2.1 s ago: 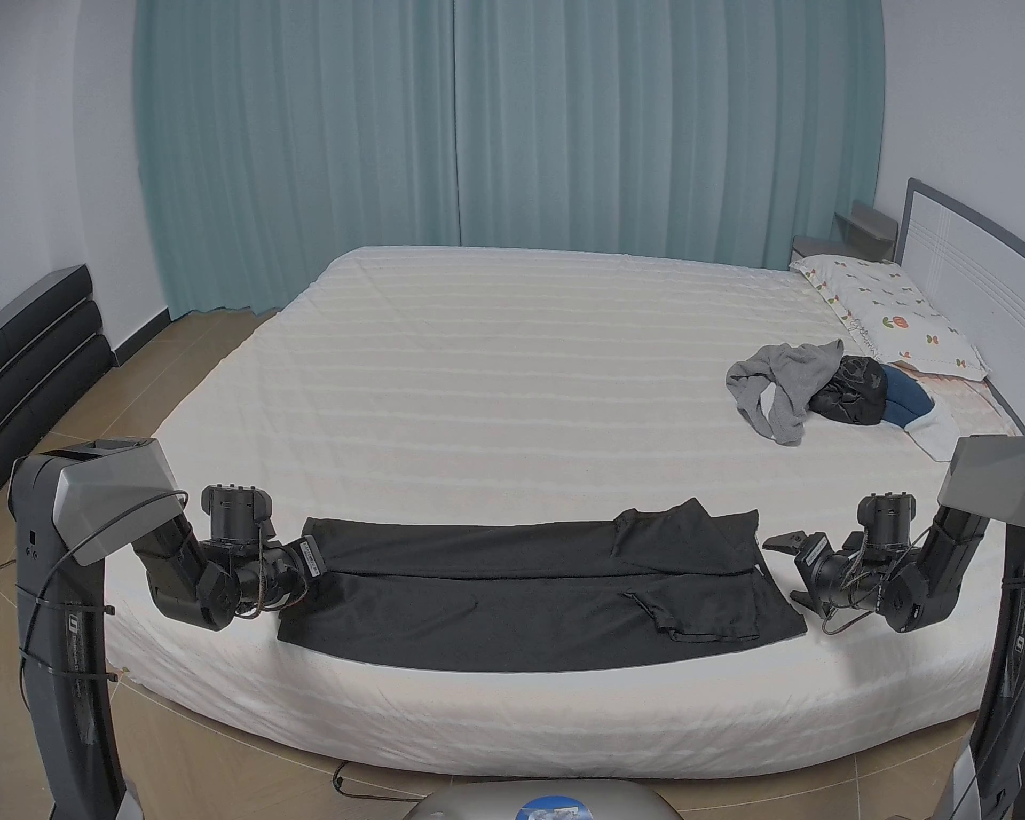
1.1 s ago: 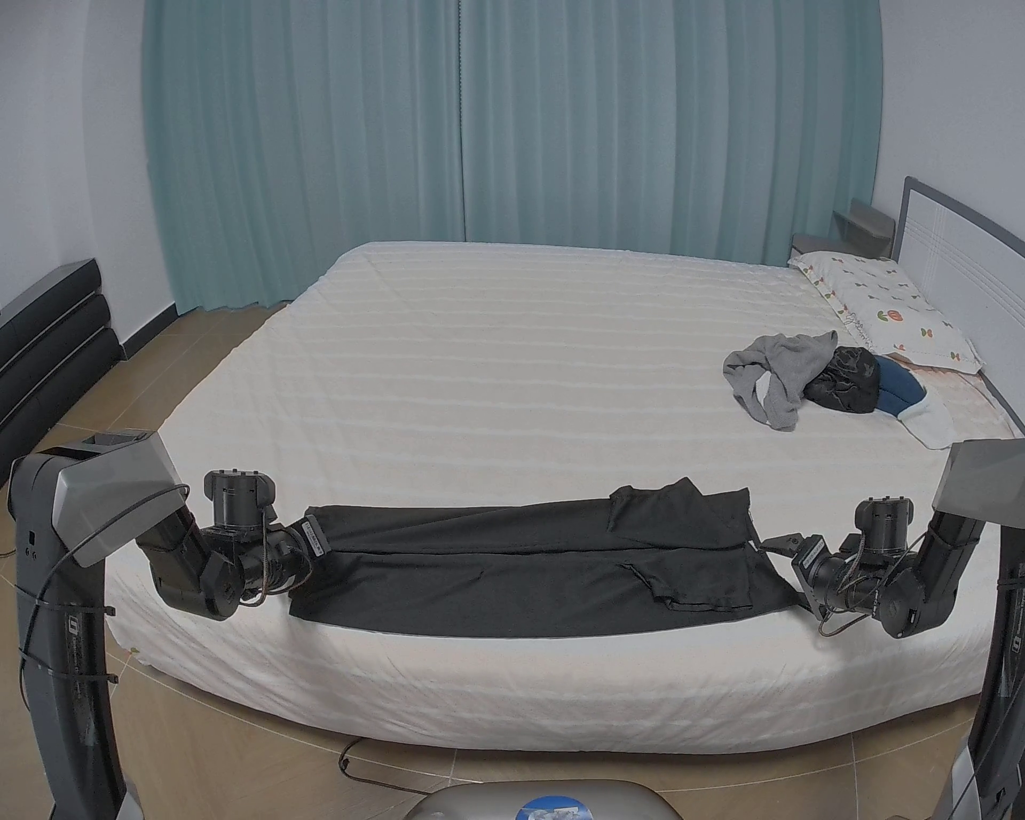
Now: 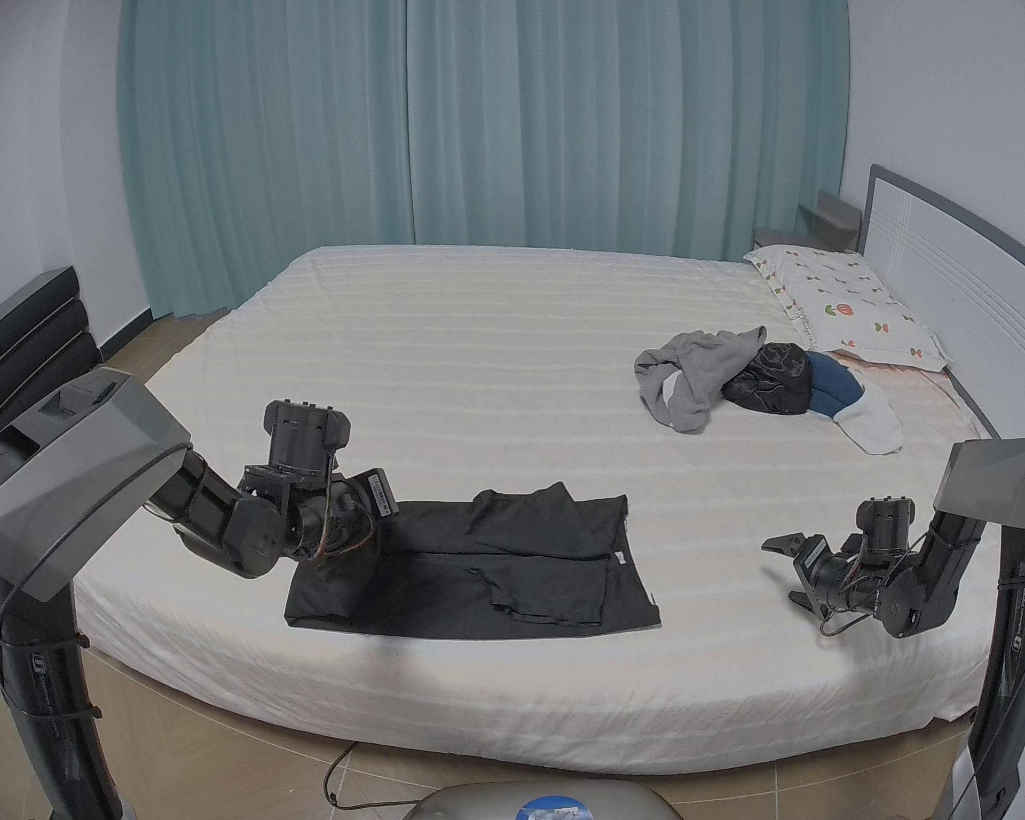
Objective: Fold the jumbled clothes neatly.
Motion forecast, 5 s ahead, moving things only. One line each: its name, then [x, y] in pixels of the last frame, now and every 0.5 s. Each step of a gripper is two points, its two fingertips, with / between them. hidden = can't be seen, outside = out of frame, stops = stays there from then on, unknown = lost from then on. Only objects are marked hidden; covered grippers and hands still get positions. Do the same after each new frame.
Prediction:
black T-shirt: [469, 567] [436, 569] [416, 575] [412, 578] [412, 578] [428, 578] [486, 577] [559, 577] [607, 579] [630, 581] [630, 581]
robot's left gripper: [375, 502]/[382, 499] [444, 485]/[452, 483] [476, 499]/[483, 497] [438, 523]/[512, 497] [379, 565]/[446, 527] [353, 577]/[400, 520] [335, 594]/[376, 537] [333, 597]/[373, 540] stops
robot's right gripper: [770, 539]/[794, 588] [770, 539]/[794, 588] [769, 539]/[794, 587] [769, 540]/[794, 588] [769, 540]/[794, 588] [769, 540]/[794, 588] [760, 535]/[788, 582] [699, 566]/[752, 594] [677, 571]/[743, 581] [683, 573]/[751, 580] [732, 591]/[796, 597]

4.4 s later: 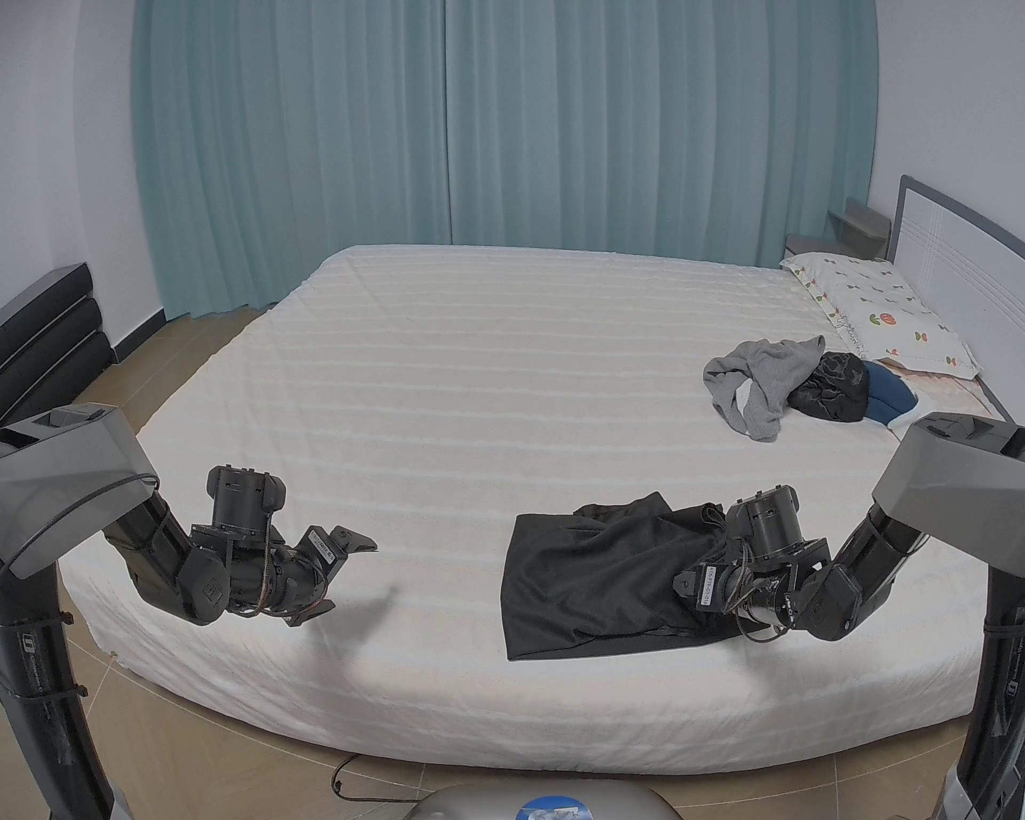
black T-shirt: [629, 581] [630, 581] [631, 581] [631, 581] [632, 584] [634, 589] [635, 593] [637, 601] [638, 610] stops
robot's right gripper: [681, 573]/[748, 580] [718, 588]/[783, 593] [776, 594]/[833, 609] [741, 566]/[794, 588] [750, 590]/[756, 592] [759, 600]/[764, 601] [733, 539]/[788, 562] [695, 505]/[749, 529] [702, 526]/[725, 535] [737, 524]/[740, 526] [723, 524]/[752, 545]

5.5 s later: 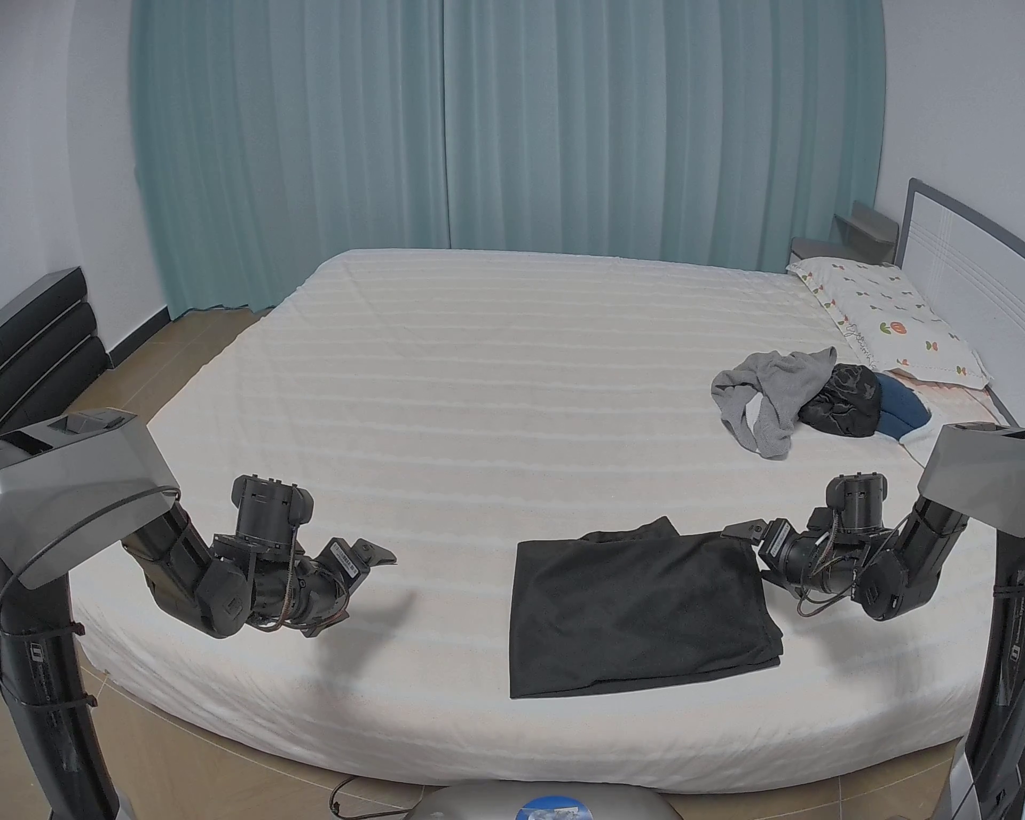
black T-shirt: [639, 612] [631, 599] [589, 598] [561, 609] [557, 625] stops
robot's left gripper: [347, 613]/[393, 561] [354, 606]/[400, 553] [357, 604]/[403, 551] [359, 602]/[407, 552] [368, 604]/[417, 555] [391, 572]/[445, 533] [438, 558]/[445, 553] [434, 553]/[437, 551] [433, 554]/[436, 552] [418, 561]/[447, 540] [381, 565]/[426, 519]
robot's right gripper: [727, 525]/[763, 566] [731, 530]/[767, 571] [727, 540]/[765, 578] [701, 553]/[742, 589] [687, 554]/[729, 588] [668, 539]/[711, 572] [648, 527]/[693, 560] [661, 547]/[668, 552] [687, 540]/[689, 542] [667, 537]/[691, 554] [676, 586]/[722, 615]

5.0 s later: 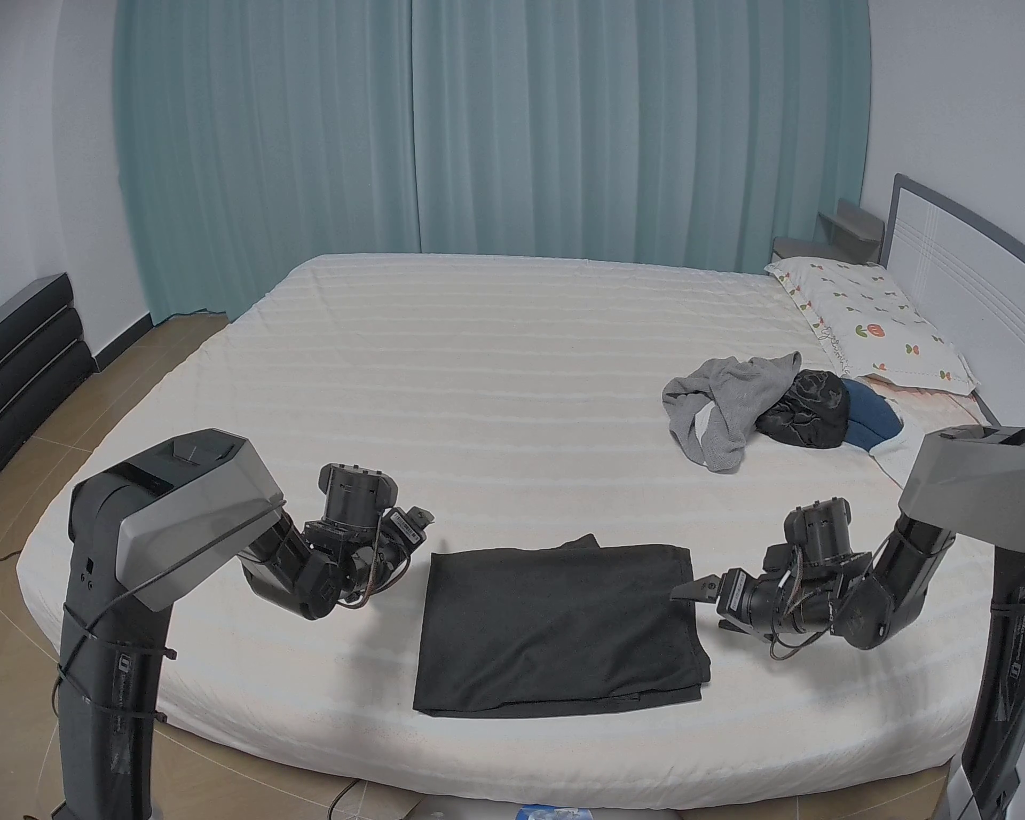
robot's left gripper: [381, 565]/[426, 519] [358, 561]/[402, 514] [359, 560]/[402, 512] [358, 560]/[402, 512] [359, 560]/[402, 512] [359, 559]/[402, 511] [359, 559]/[402, 511] [359, 558]/[402, 510] [359, 558]/[402, 510] [359, 561]/[402, 513] [364, 567]/[409, 519]
robot's right gripper: [676, 586]/[722, 615] [671, 634]/[721, 652] [702, 659]/[705, 659] [706, 659]/[709, 659] [705, 666]/[716, 668] [675, 561]/[722, 586] [659, 528]/[699, 561] [684, 545]/[686, 547] [694, 544]/[696, 546] [692, 544]/[699, 551] [707, 532]/[737, 579]

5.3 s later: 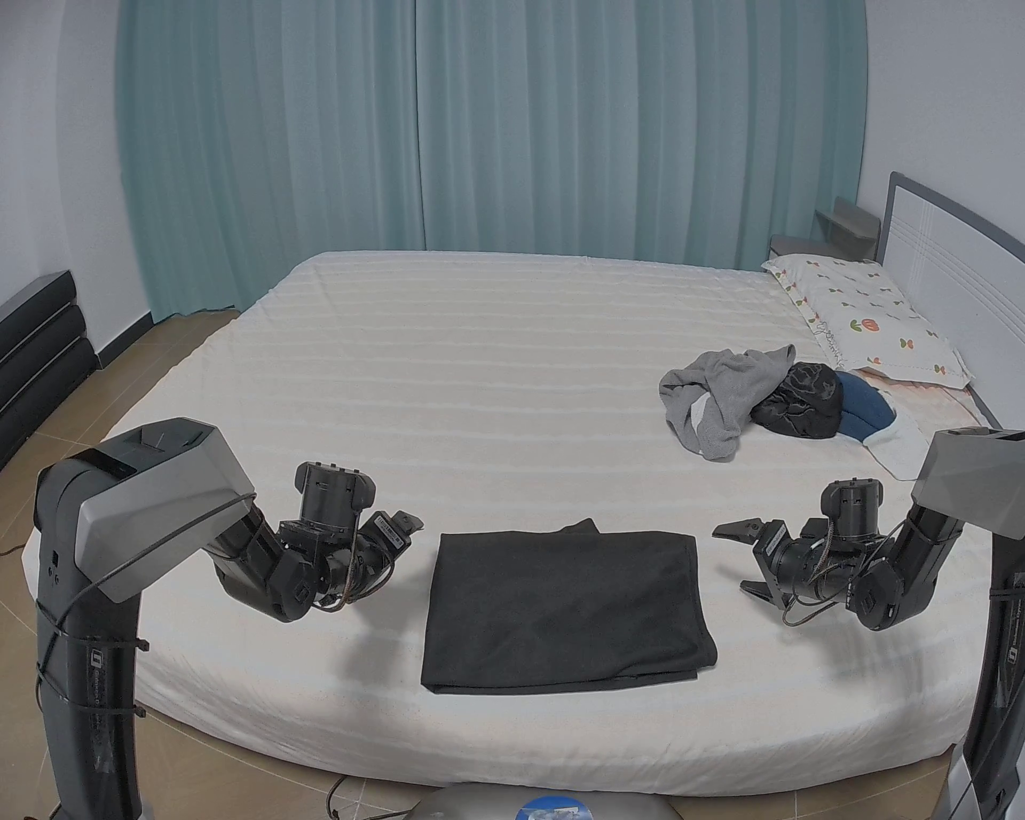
robot's left gripper: [371, 574]/[418, 526] [398, 587]/[450, 550] [421, 598]/[479, 577] [433, 594]/[483, 574] [447, 580]/[451, 578] [442, 579]/[446, 577] stops

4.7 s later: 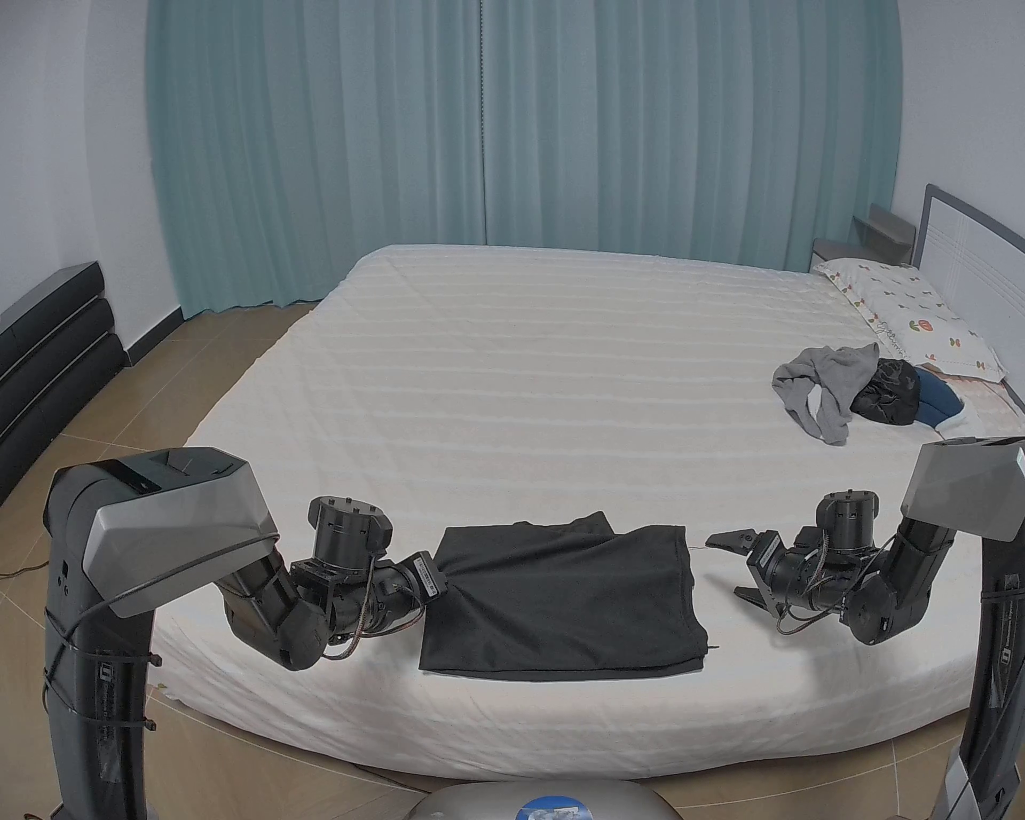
robot's left gripper: [435, 580]/[439, 578] [436, 581]/[440, 578] [434, 581]/[443, 576] [401, 597]/[455, 560] [317, 522]/[368, 472] [191, 460]/[252, 415] [35, 507]/[96, 497] outside/[34, 627] outside/[16, 648] [27, 670]/[94, 700] [30, 672]/[102, 706]
robot's right gripper: [711, 535]/[738, 583] [711, 535]/[737, 583] [710, 536]/[736, 584] [709, 537]/[737, 584] [737, 514]/[773, 557] [834, 456]/[882, 478] [932, 530]/[977, 526] [958, 682]/[1010, 643] outside [984, 668]/outside [981, 670]/outside

